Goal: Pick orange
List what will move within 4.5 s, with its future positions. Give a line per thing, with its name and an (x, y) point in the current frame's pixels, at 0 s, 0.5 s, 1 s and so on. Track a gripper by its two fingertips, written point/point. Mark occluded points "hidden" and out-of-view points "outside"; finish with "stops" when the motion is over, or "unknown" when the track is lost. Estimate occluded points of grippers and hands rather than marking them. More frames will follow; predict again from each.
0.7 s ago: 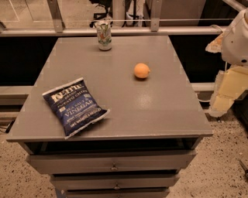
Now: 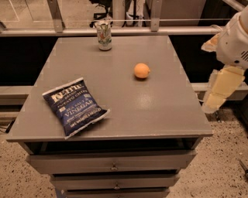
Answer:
orange: (142, 71) (142, 71) (142, 71) (142, 71) (142, 71) (142, 71) (141, 70) (139, 65) (134, 56) (134, 56)
robot gripper: (207, 110)/(203, 48) (182, 101)/(184, 48) (157, 92)/(164, 48) (143, 87)/(155, 49) (134, 85)/(147, 51) (134, 81)/(143, 60) (134, 76)/(139, 62) (132, 70)/(136, 58) (128, 60)/(131, 48) (128, 60)/(131, 48)

